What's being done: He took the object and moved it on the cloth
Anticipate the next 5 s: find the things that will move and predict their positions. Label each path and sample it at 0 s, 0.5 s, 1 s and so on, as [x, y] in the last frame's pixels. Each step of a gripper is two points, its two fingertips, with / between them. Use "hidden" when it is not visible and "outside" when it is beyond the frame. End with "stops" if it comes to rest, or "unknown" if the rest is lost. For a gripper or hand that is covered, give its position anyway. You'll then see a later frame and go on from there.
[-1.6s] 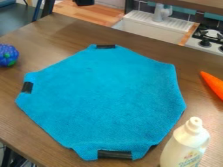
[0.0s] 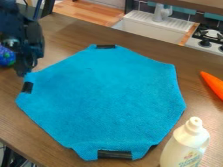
black robot gripper: [20, 76]/[29, 68] [17, 73]/[25, 65] [13, 71]/[20, 63] [10, 72]/[18, 63] [15, 80]/[22, 70] [12, 81]/[19, 70] [9, 82]/[15, 70] [3, 80]/[10, 68] [0, 80]/[7, 66] [2, 79]/[9, 60] [6, 75]/[13, 49]

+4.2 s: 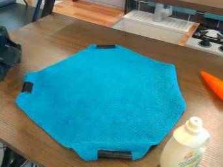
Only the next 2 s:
blue toy grapes: hidden hidden [15, 47] [26, 55] [44, 69]
black robot gripper: [0, 81]/[7, 66] [3, 77]/[11, 55] [7, 74]/[14, 44] [17, 86]/[24, 45] [31, 109]/[38, 52]

